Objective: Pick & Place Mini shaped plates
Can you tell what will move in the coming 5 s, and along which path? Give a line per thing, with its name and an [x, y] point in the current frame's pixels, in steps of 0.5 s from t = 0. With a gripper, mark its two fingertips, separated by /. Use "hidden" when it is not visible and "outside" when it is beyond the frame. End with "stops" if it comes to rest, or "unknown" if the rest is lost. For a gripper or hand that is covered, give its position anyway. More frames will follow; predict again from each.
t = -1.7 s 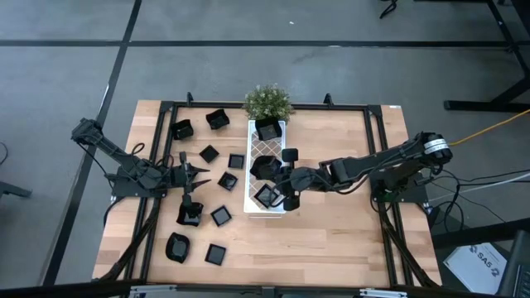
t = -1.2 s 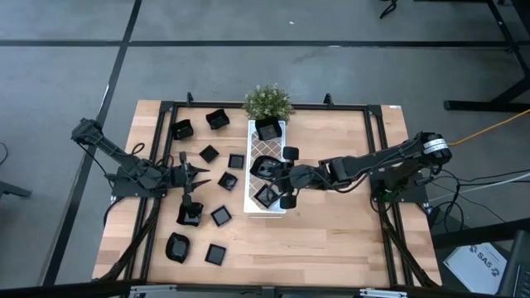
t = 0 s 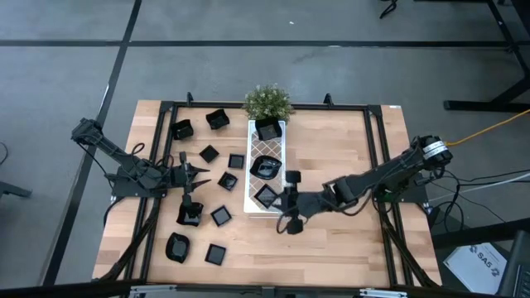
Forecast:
robot's left gripper: [210, 172]/[211, 180] [210, 172]/[211, 180] [210, 172]/[211, 180] [210, 172]/[211, 180] [210, 172]/[211, 180] [210, 172]/[211, 180] [211, 177]/[211, 185] [210, 161]/[212, 169] [212, 144]/[214, 151] [210, 134]/[212, 140] [213, 132]/[216, 139]
robot's right gripper: [271, 204]/[271, 197] [299, 222]/[298, 216] [322, 206]/[320, 201] [326, 194]/[324, 189] [333, 178]/[333, 172] [334, 169]/[334, 163] stops

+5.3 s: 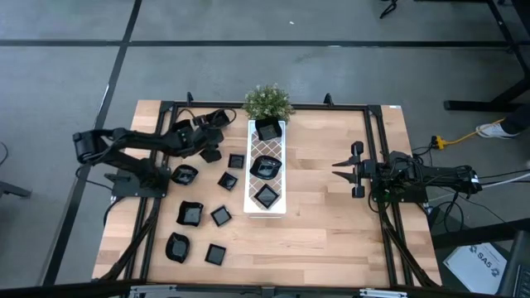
black square bowl: [218, 119] [218, 119] [218, 119] [218, 119] [218, 119] [218, 119] [218, 118] [217, 112] [219, 105] [223, 104] [239, 103]
robot's left gripper: [216, 130]/[218, 137] [217, 128]/[219, 135] [215, 127]/[218, 133] [216, 128]/[218, 134] [218, 128]/[220, 134] [218, 127]/[219, 133] [219, 130]/[219, 130] [220, 125]/[220, 125] [221, 119]/[221, 119] [225, 120]/[225, 120] [239, 118]/[239, 119]

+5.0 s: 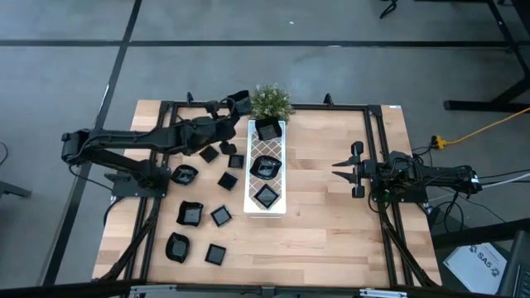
black square bowl: [239, 103] [251, 111] [263, 120] [266, 124] [267, 127] stops
robot's left gripper: [239, 118]/[239, 119] [256, 132]/[256, 132] [263, 135]/[263, 135] [264, 140]/[264, 140] [261, 132]/[262, 137] [249, 133]/[250, 139] [226, 144]/[228, 149] [202, 147]/[203, 152] [190, 148]/[191, 153] [184, 139]/[189, 147] [183, 138]/[189, 147]

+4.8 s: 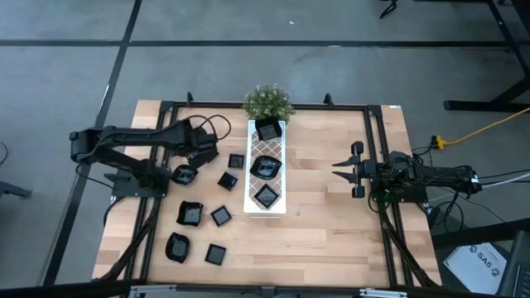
black square bowl: [182, 130] [182, 130] [182, 130] [182, 130] [182, 130] [182, 130] [183, 125] [184, 119] [195, 120] [215, 113] [233, 112]
robot's left gripper: [185, 138]/[191, 148] [181, 139]/[186, 148] [181, 136]/[185, 145] [182, 136]/[185, 142] [183, 139]/[184, 141] [184, 141]/[184, 141] [185, 138]/[185, 138] [189, 135]/[189, 135] [198, 134]/[198, 134] [215, 127]/[215, 127] [230, 119]/[230, 119]

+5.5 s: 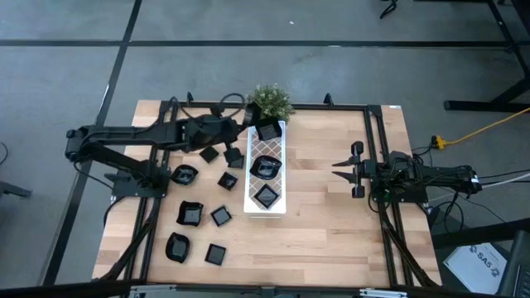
black square bowl: [250, 114] [265, 122] [268, 125] stops
robot's left gripper: [246, 128]/[246, 128] [259, 135]/[259, 135] [254, 131]/[254, 131] [252, 126]/[252, 126] [252, 123]/[250, 125] [247, 133]/[246, 136] [226, 153]/[226, 156] [214, 166]/[215, 169] [194, 179]/[196, 183] [189, 179]/[194, 186] [187, 180]/[192, 186]

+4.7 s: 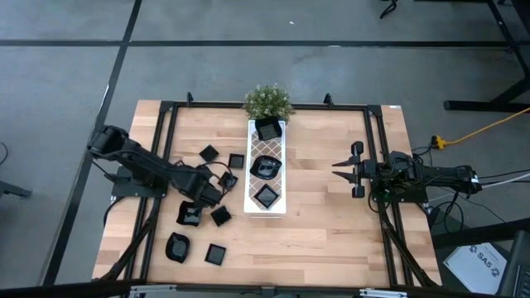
black leaf-shaped dish: hidden hidden hidden [185, 175] [189, 169] [195, 161] [213, 144] [239, 149] [253, 159] [263, 166] [265, 166]
robot's left gripper: [189, 180]/[193, 186] [188, 180]/[192, 187] [185, 179]/[188, 184] [187, 181]/[188, 182] [192, 177]/[192, 178] [203, 168]/[203, 168] [216, 154]/[217, 154] [240, 159]/[240, 159] [256, 173]/[256, 174] [261, 176]/[261, 176] [261, 173]/[262, 175]

